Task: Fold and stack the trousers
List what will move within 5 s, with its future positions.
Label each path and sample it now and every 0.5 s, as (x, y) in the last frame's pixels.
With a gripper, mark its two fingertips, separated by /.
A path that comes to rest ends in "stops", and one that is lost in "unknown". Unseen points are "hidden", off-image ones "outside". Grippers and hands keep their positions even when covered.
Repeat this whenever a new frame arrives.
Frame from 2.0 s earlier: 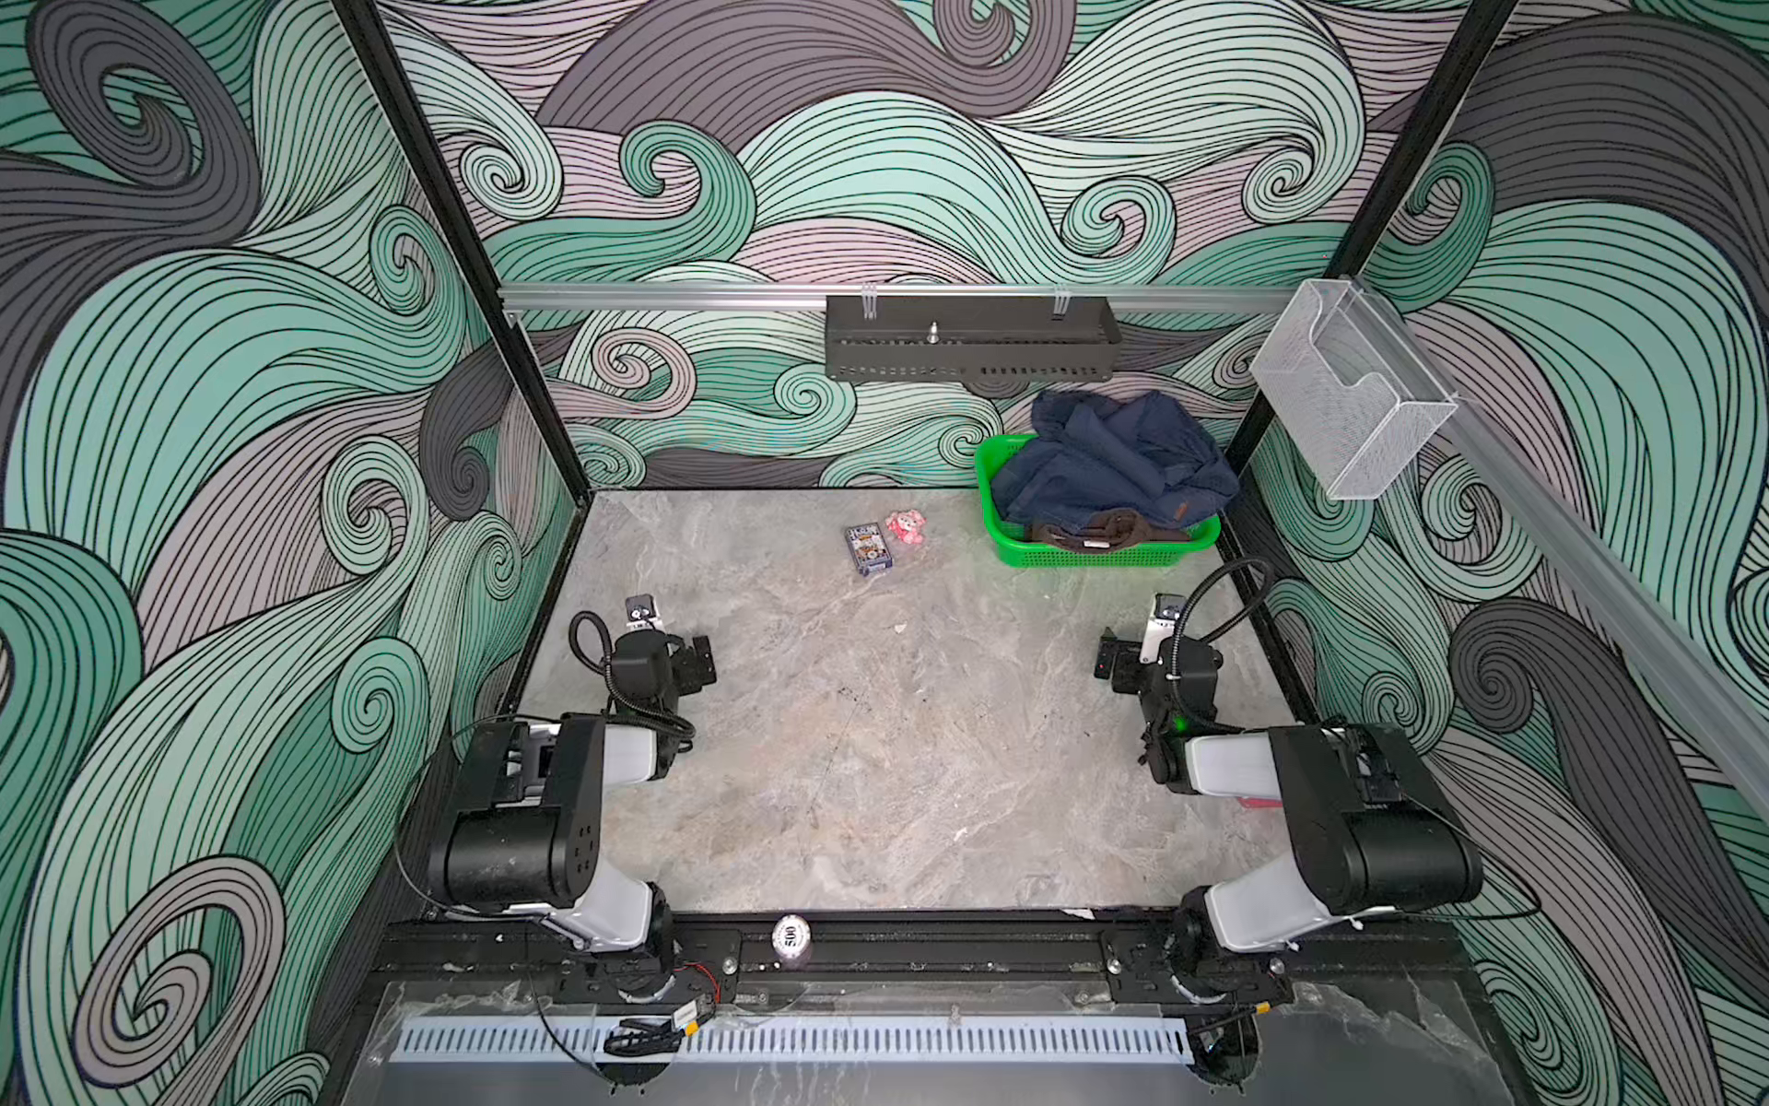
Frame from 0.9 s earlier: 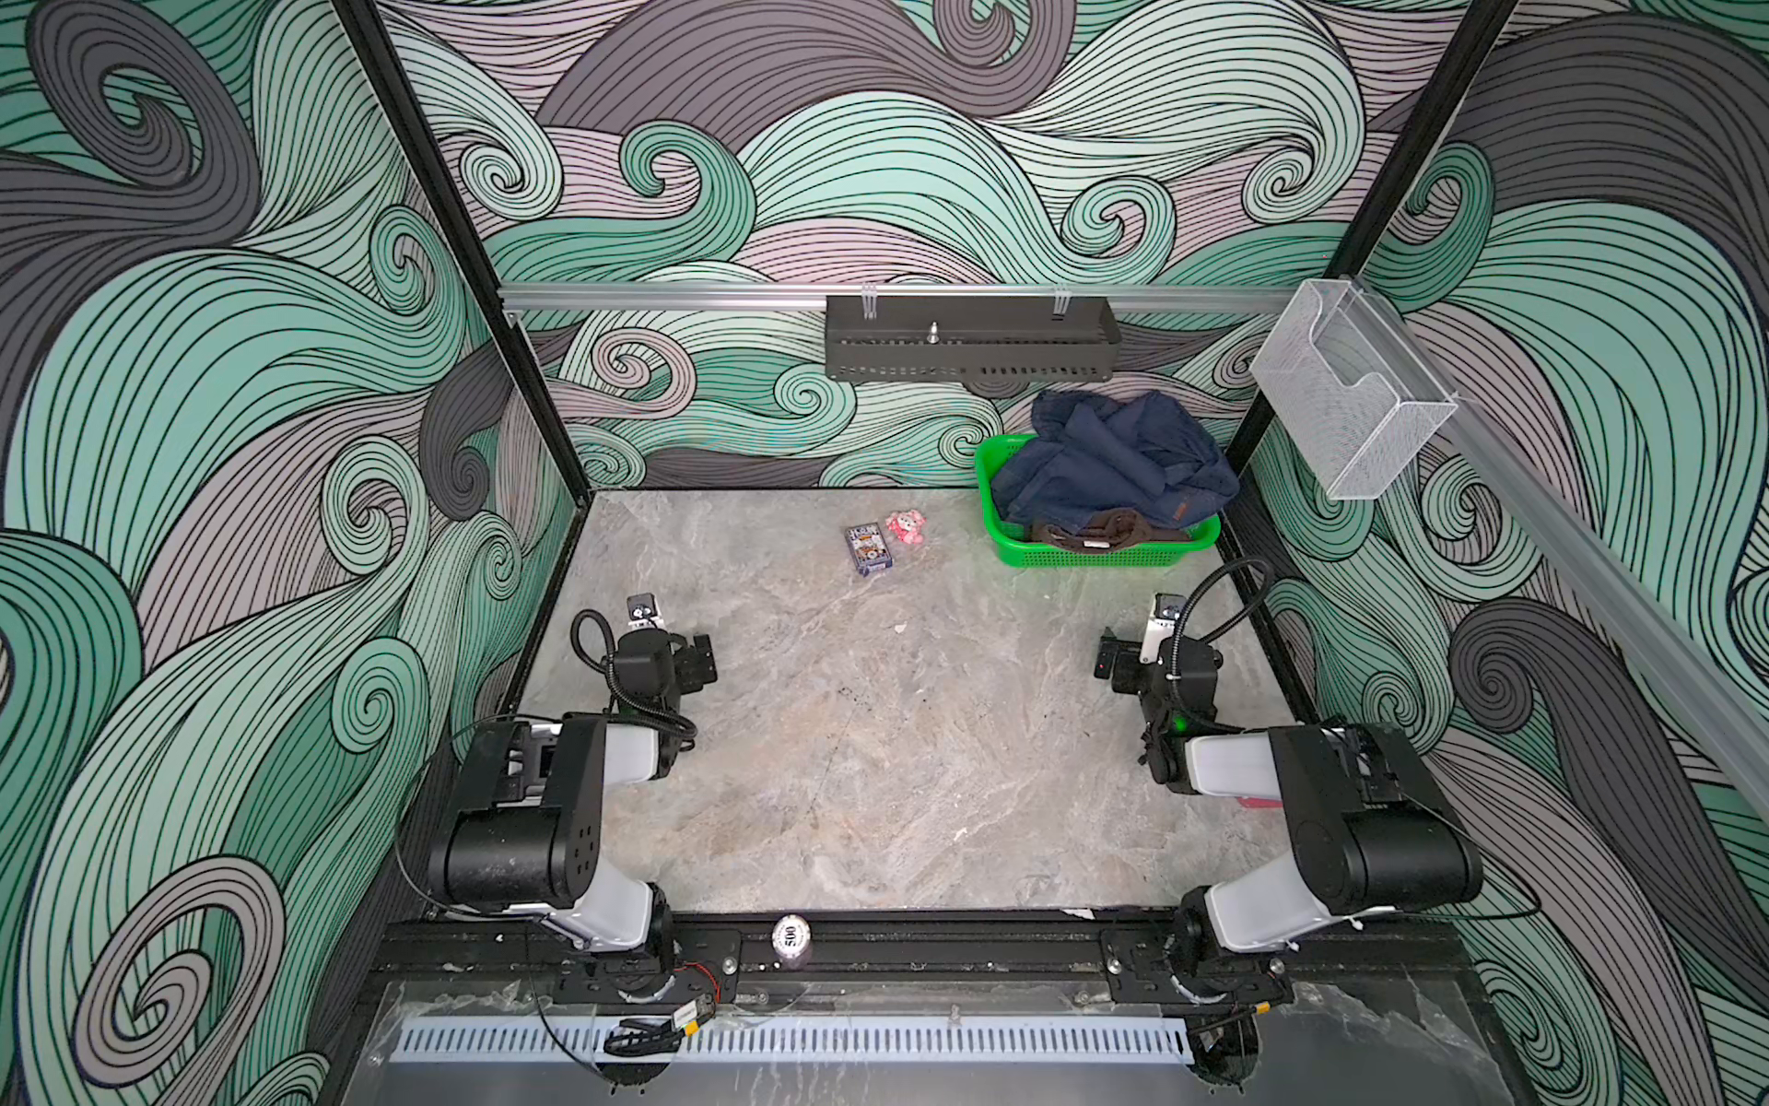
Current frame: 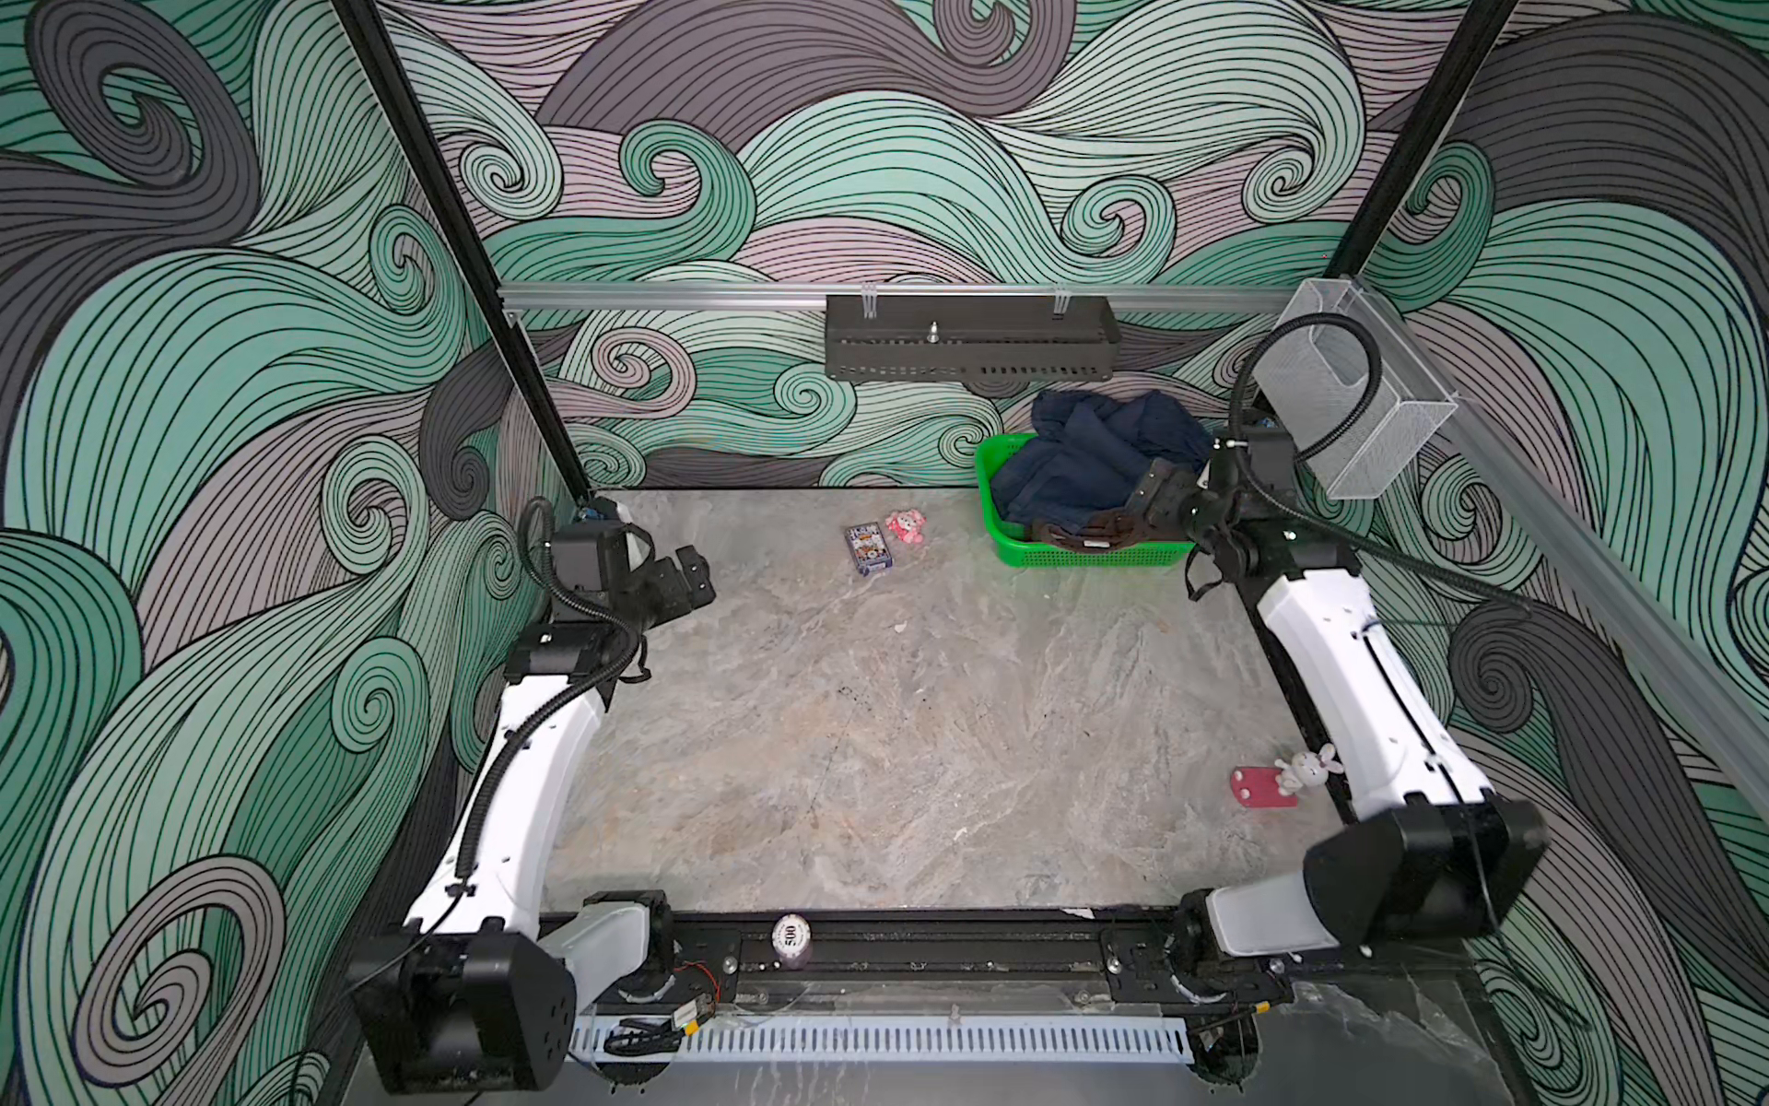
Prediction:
navy blue trousers: (1111, 462) (1111, 462) (1107, 462) (1128, 437) (1155, 407) (1073, 475) (964, 567) (956, 664) (1000, 683) (1006, 672) (1012, 668)
robot's left gripper: (639, 590)/(705, 563) (704, 594)/(767, 572) (744, 589)/(807, 572) (752, 586)/(816, 570) (723, 596)/(791, 581) (684, 617)/(755, 598) (651, 652)/(723, 629) (639, 661)/(712, 639) (651, 695)/(724, 674) (682, 743)/(747, 719) (645, 746)/(710, 716)
robot's right gripper: (1146, 480)/(1215, 512) (1157, 468)/(1206, 511) (1142, 466)/(1181, 511) (1151, 472)/(1153, 475) (1194, 370)/(1196, 372) (1203, 330)/(1206, 332) (947, 503)/(950, 504) (983, 584)/(998, 592) (1052, 627)/(1128, 647) (940, 790)/(1019, 793) (877, 796)/(945, 813)

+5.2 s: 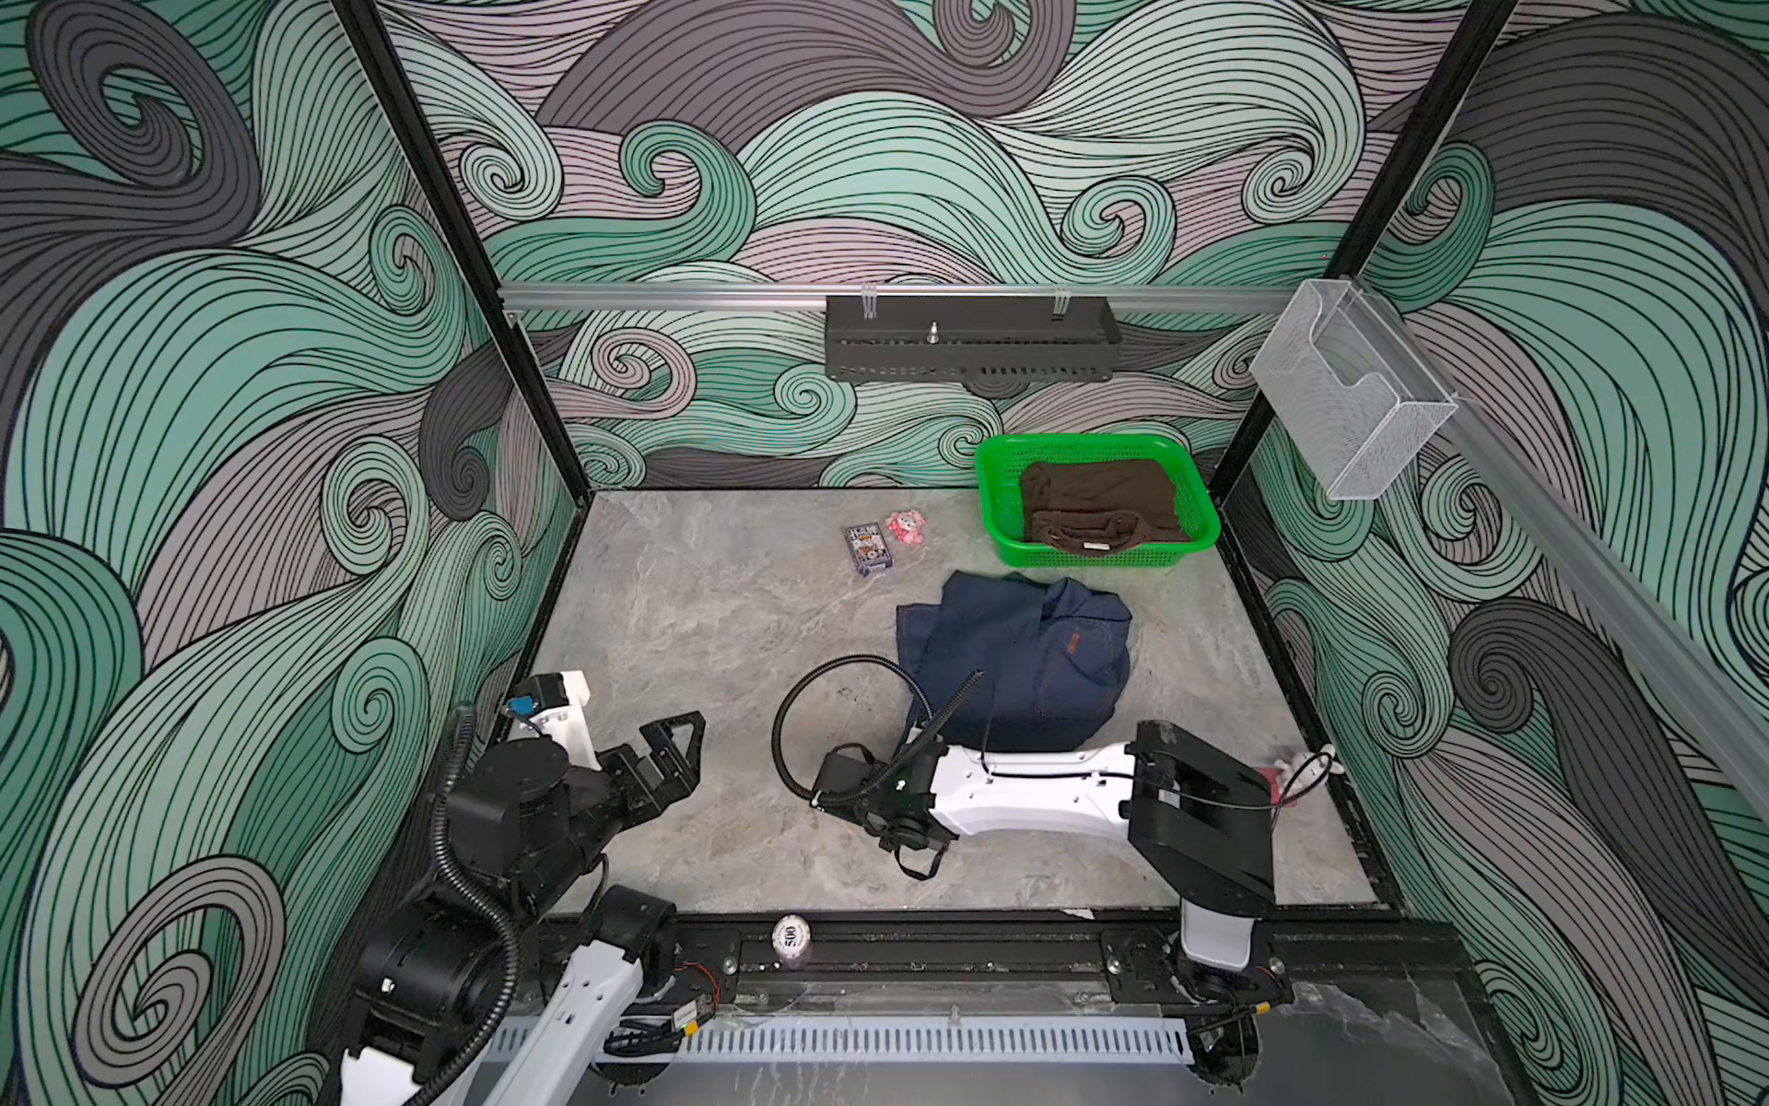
navy blue trousers: (1014, 666) (1012, 675) (1017, 701) (1027, 710) (1039, 706) (1024, 706) (989, 708) (954, 710) (942, 684) (950, 665) (957, 705)
robot's left gripper: (637, 746)/(702, 714) (658, 738)/(722, 707) (802, 714)/(858, 692) (877, 765)/(935, 761) (905, 779)/(949, 778) (900, 741)/(901, 740) (554, 557)/(556, 555) (480, 627)/(481, 625) (504, 634)/(505, 633) (509, 701)/(510, 699) (522, 740)/(523, 738)
robot's right gripper: (879, 796)/(930, 813) (945, 779)/(948, 779) (1091, 697)/(1093, 698) (1125, 670)/(1127, 672) (1132, 661)/(1134, 662) (1140, 657)/(1142, 658) (1080, 600)/(1082, 602) (1178, 641)/(1179, 643) (1179, 611)/(1180, 613) (1192, 675)/(1201, 687) (1220, 696)/(1260, 761)

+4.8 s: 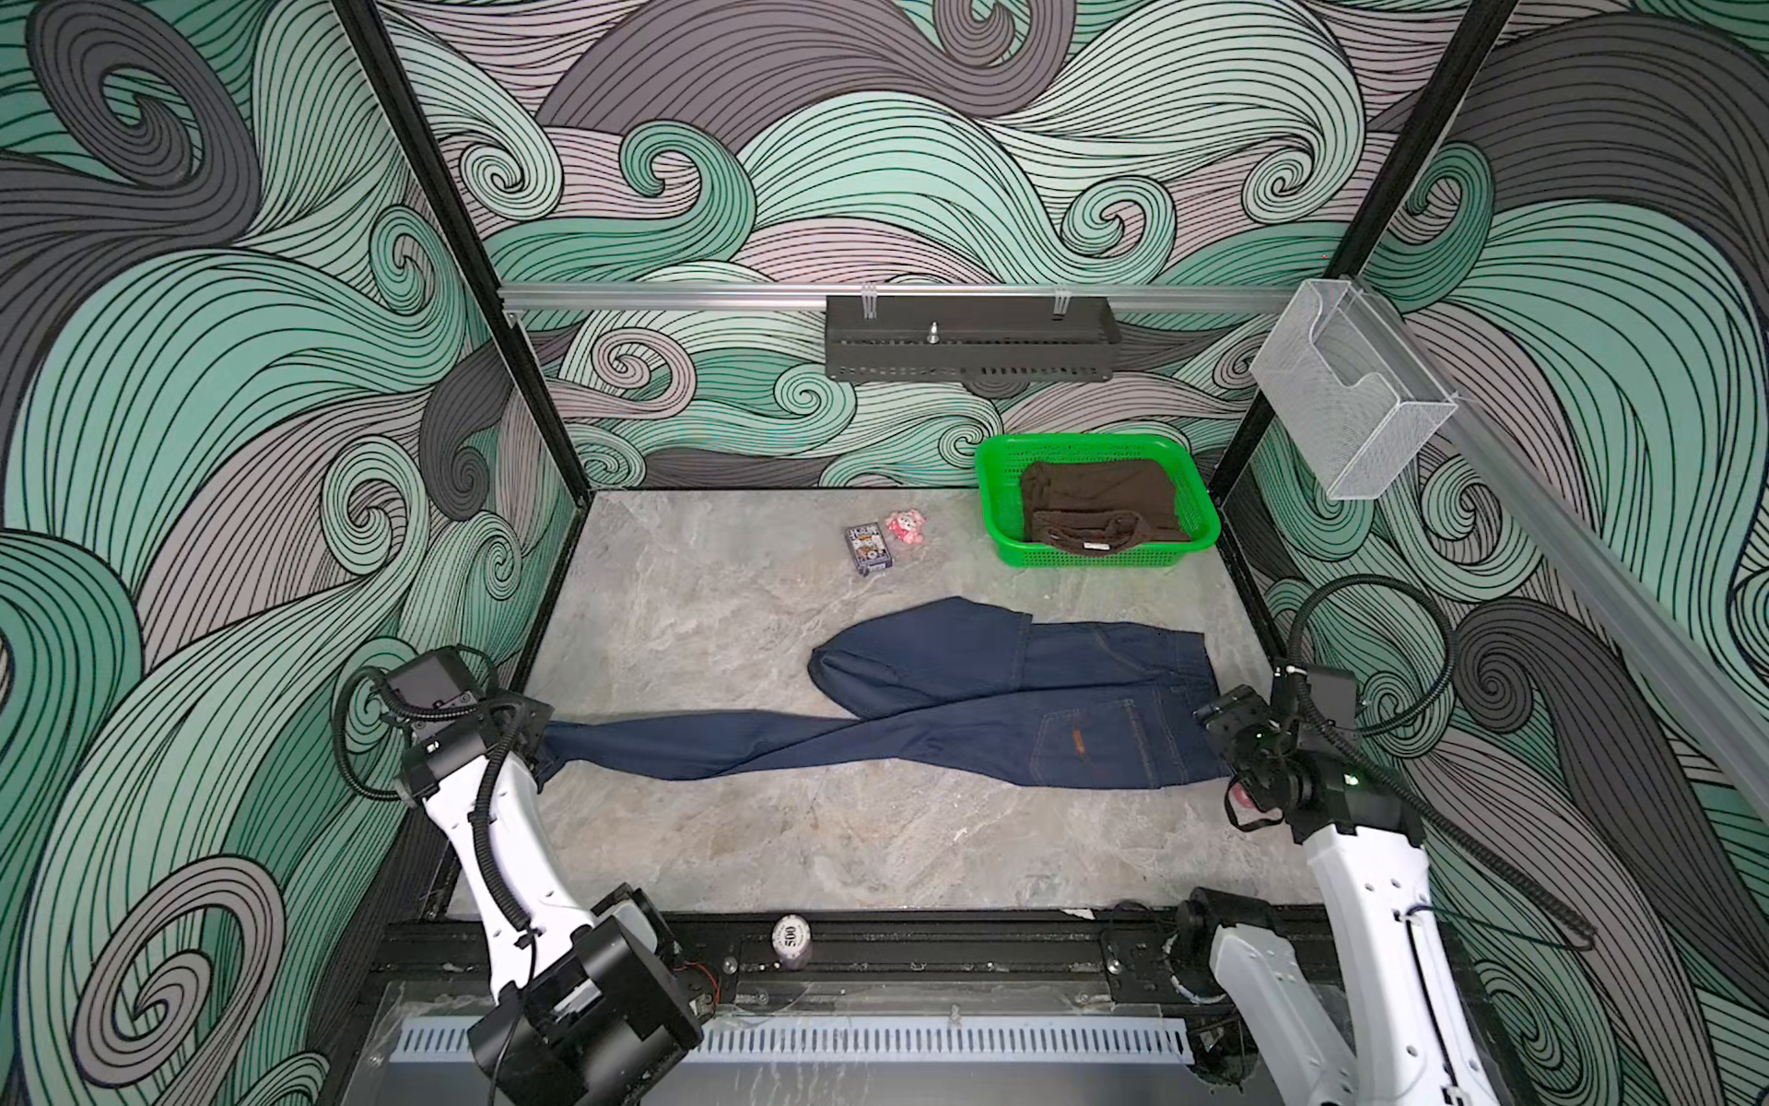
robot's left gripper: (519, 738)/(520, 736) (526, 736)/(527, 734) (525, 731)/(526, 729) (525, 730)/(525, 728) (512, 720)/(513, 718) (517, 702)/(518, 700) (546, 695)/(567, 650) (588, 760)/(597, 715) (603, 737)/(610, 696) (613, 691)/(613, 689) (586, 663)/(586, 662)
robot's right gripper: (1211, 708)/(1246, 759) (1200, 690)/(1235, 754) (1159, 673)/(1187, 723) (1147, 683)/(1168, 719) (1185, 689)/(1187, 693) (1193, 736)/(1195, 739) (1189, 710)/(1191, 712) (1184, 700)/(1186, 703) (1179, 691)/(1181, 695) (1179, 683)/(1181, 687) (1185, 678)/(1188, 682)

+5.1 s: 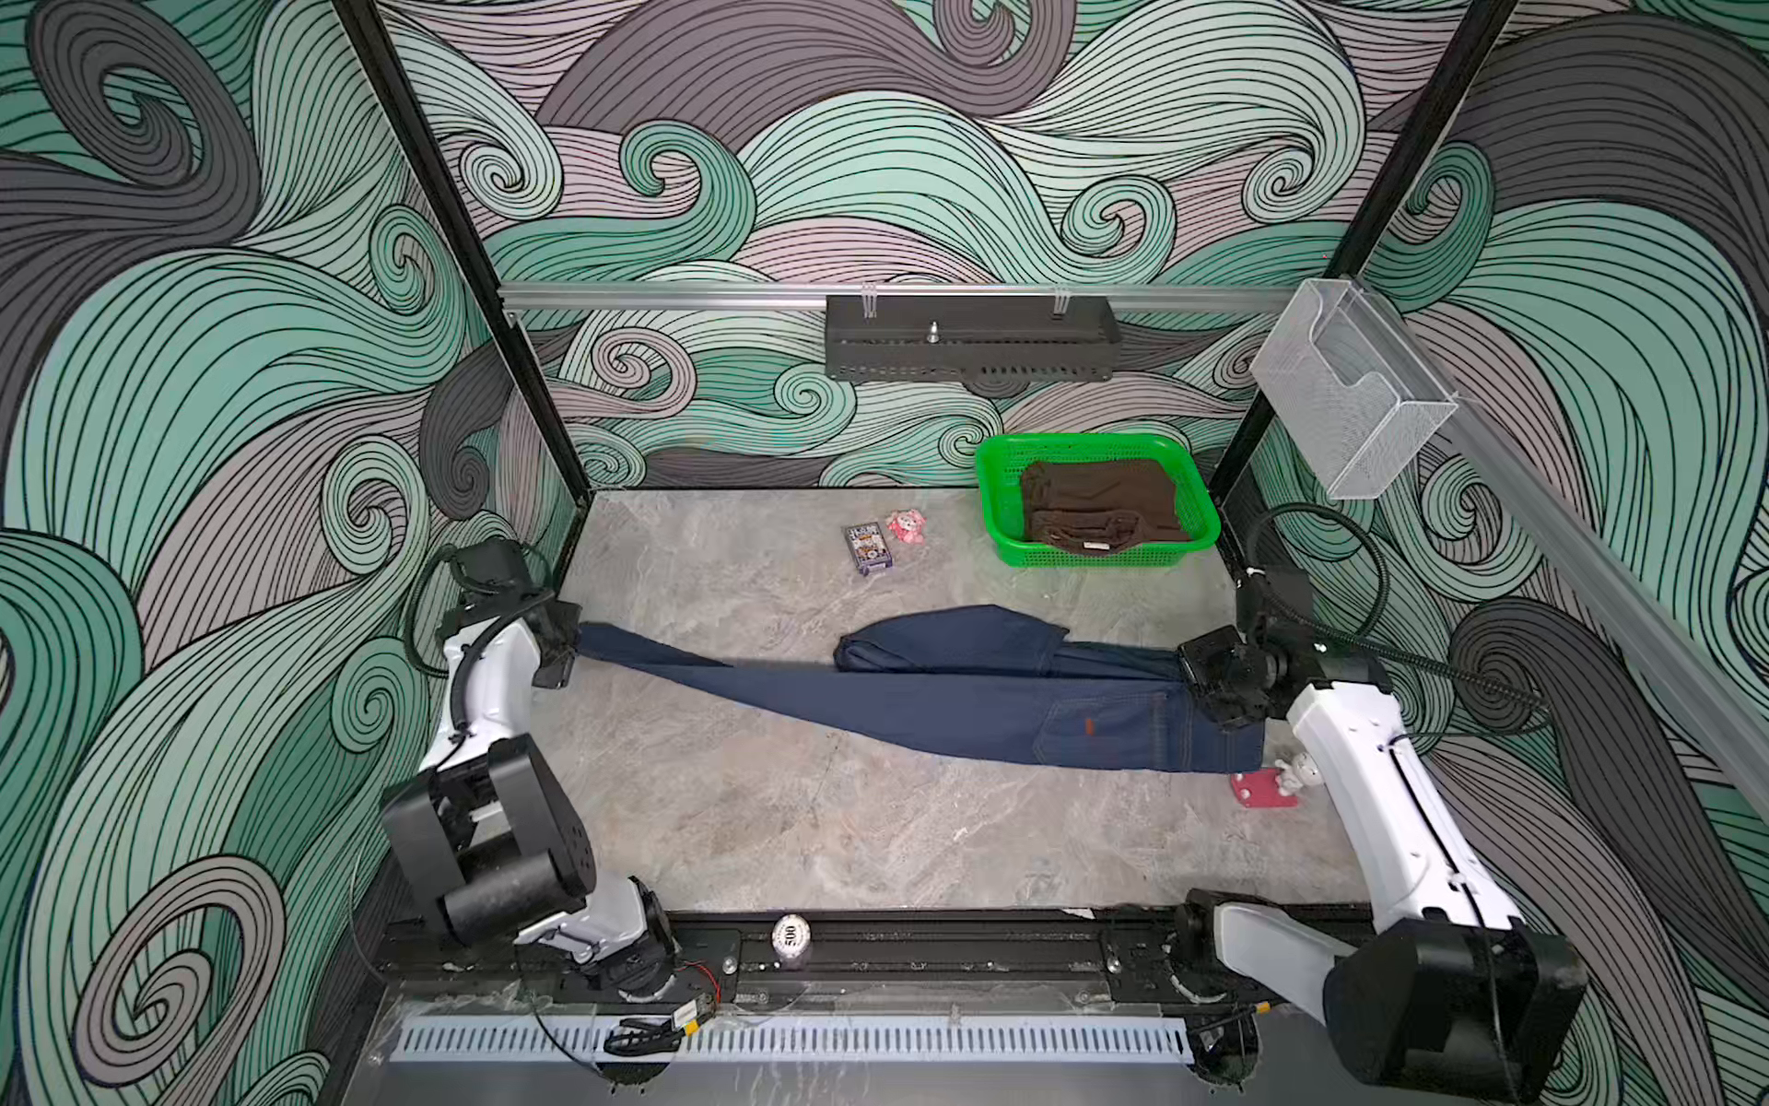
navy blue trousers: (978, 694) (990, 724) (973, 705) (965, 718) (956, 730) (948, 738) (939, 747) stops
robot's left gripper: (564, 651)/(565, 650) (521, 696)/(522, 695) (532, 652)/(533, 650) (476, 635)/(476, 633) (525, 760)/(525, 758) (515, 774)/(515, 772) (515, 784)/(520, 731) (726, 607)/(762, 585) (964, 622)/(1005, 645) (1020, 619)/(1058, 655) (1022, 626)/(1023, 628)
robot's right gripper: (1188, 680)/(1190, 684) (1195, 731)/(1199, 738) (1162, 677)/(1163, 679) (1183, 605)/(1184, 608) (1158, 741)/(1185, 778) (1181, 787)/(1187, 795) (1176, 753)/(1220, 817) (1154, 700)/(1191, 749) (1140, 677)/(1175, 720) stops

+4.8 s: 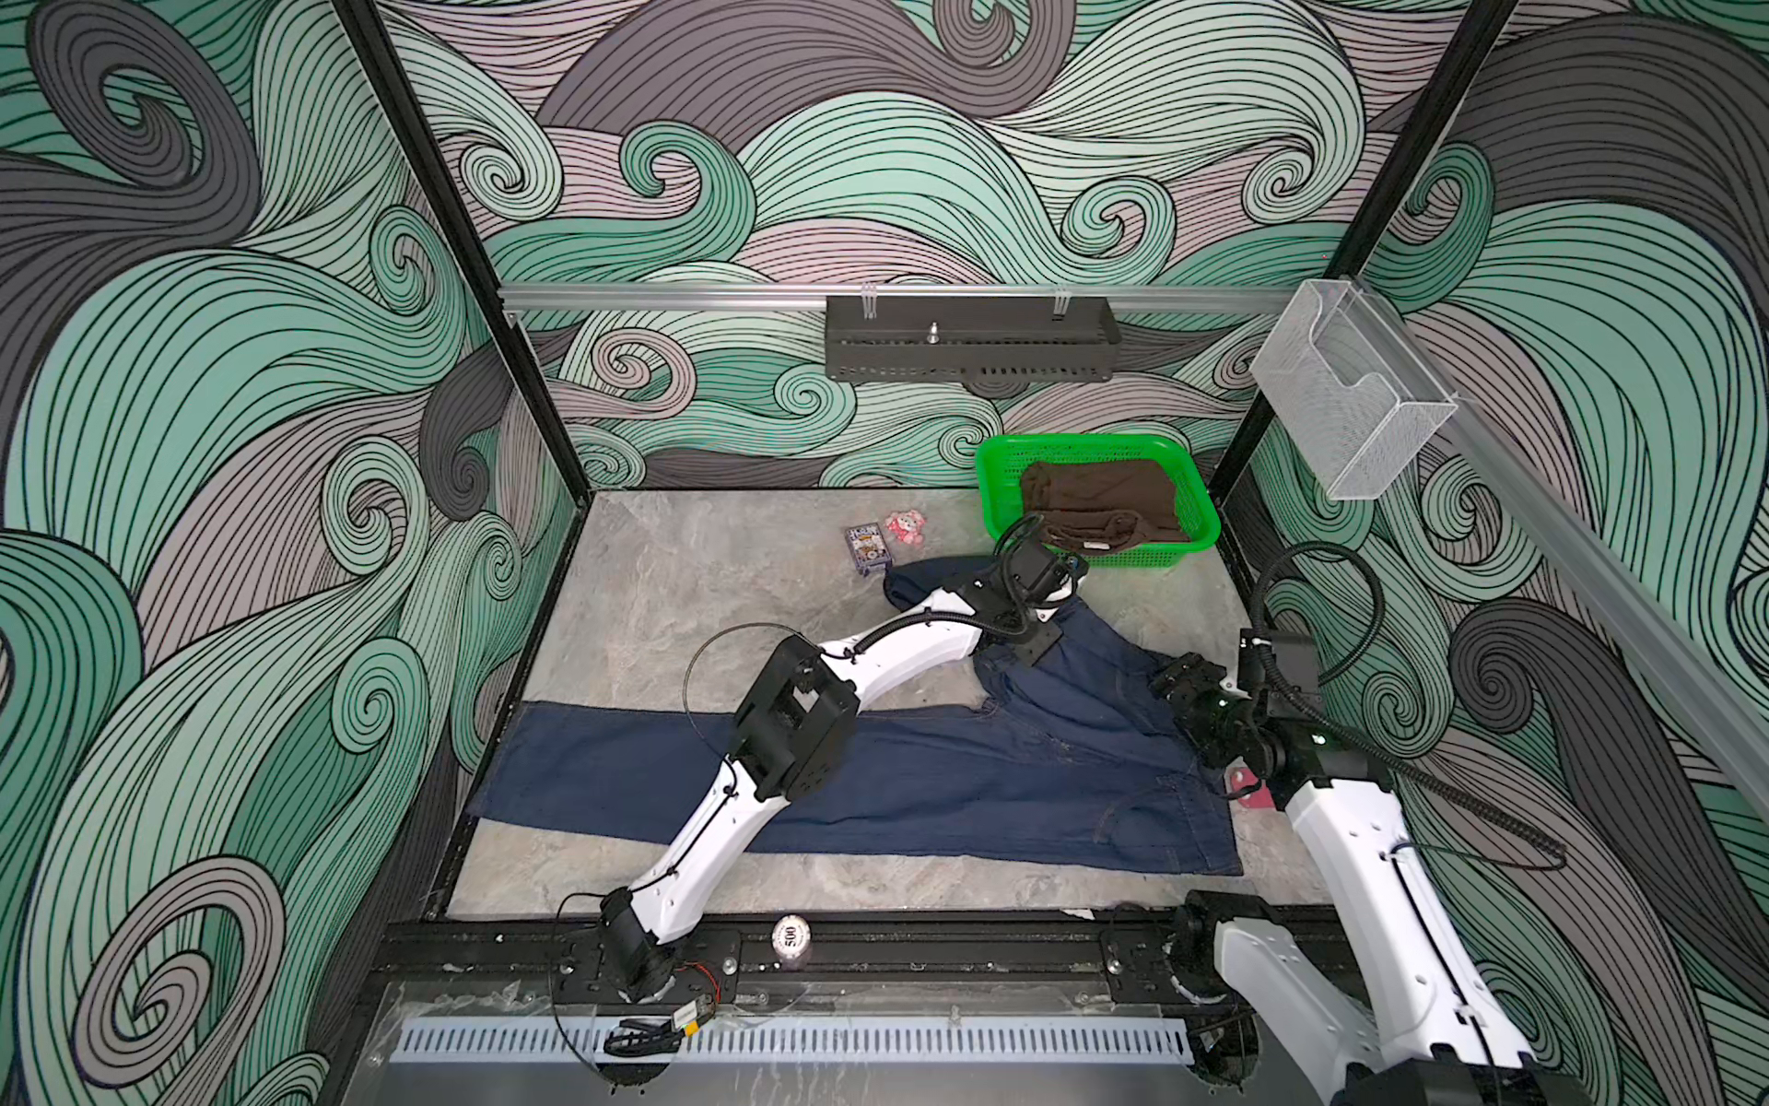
navy blue trousers: (934, 752) (934, 750) (915, 735) (905, 732) (896, 729) (890, 727) (890, 726) (886, 716) (884, 708) stops
robot's left gripper: (1034, 622)/(1043, 632) (990, 570)/(992, 571) (605, 493)/(607, 492) (539, 575)/(540, 574) (540, 596)/(541, 595) (546, 602)/(547, 601) (543, 609)/(544, 608) (530, 603)/(532, 602) (518, 604)/(519, 603) (490, 576)/(491, 574) (525, 593)/(527, 591)
robot's right gripper: (1149, 674)/(1180, 718) (1149, 676)/(1180, 718) (1148, 667)/(1180, 710) (1148, 658)/(1179, 698) (1156, 619)/(1183, 657) (1165, 649)/(1184, 680) (1152, 659)/(1169, 689) (1167, 644)/(1168, 645) (1208, 602)/(1209, 603) (1225, 574)/(1225, 576) (1176, 610)/(1176, 611)

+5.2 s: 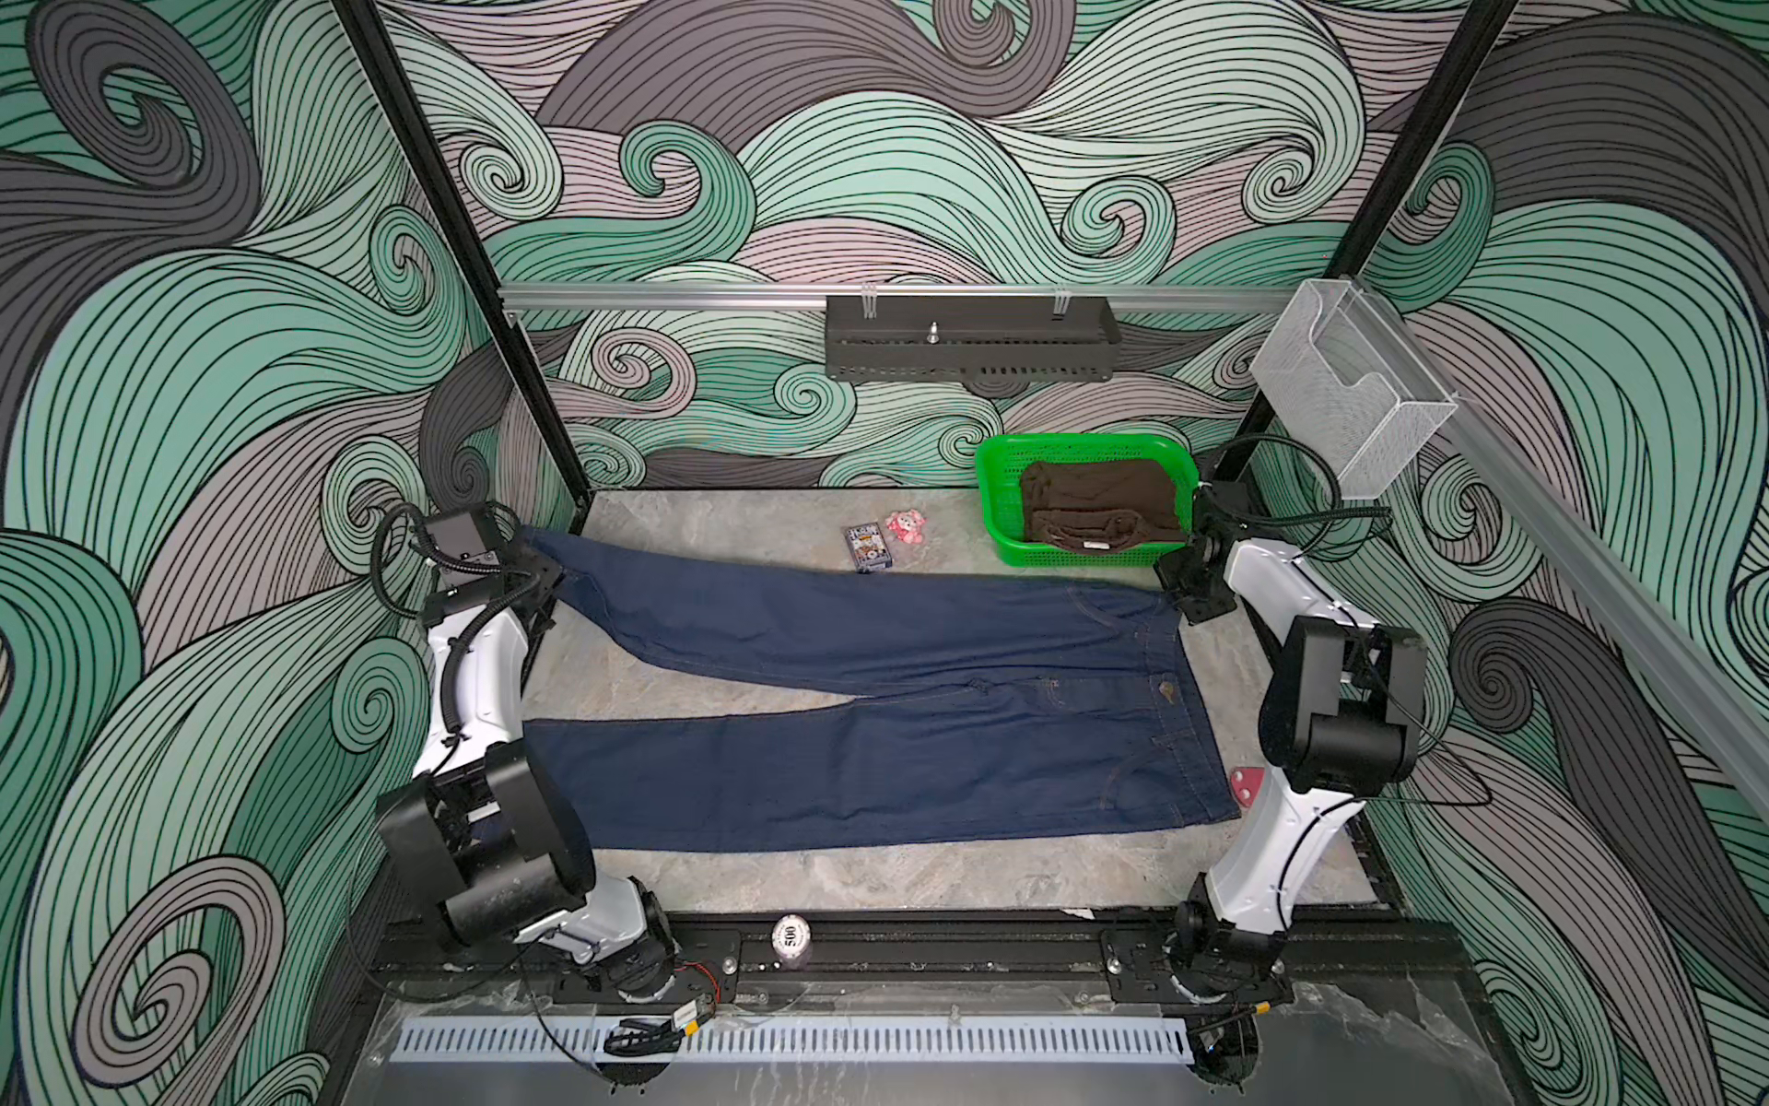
robot's left gripper: (526, 581)/(527, 580) (530, 569)/(550, 544) (505, 561)/(538, 521) (614, 709)/(644, 669) (624, 751)/(655, 704) (615, 743)/(646, 696) (623, 742)/(653, 694) (643, 742)/(666, 702) (630, 780)/(655, 735) (622, 723)/(648, 678) (631, 691)/(656, 647)
robot's right gripper: (1178, 598)/(1179, 599) (1173, 595)/(1176, 601) (1166, 574)/(1187, 610) (1120, 733)/(1147, 769) (1131, 763)/(1159, 803) (1160, 743)/(1191, 786) (1147, 736)/(1179, 775) (1124, 733)/(1155, 769) (1134, 774)/(1162, 812) (1163, 722)/(1191, 762) (1196, 670)/(1229, 707)

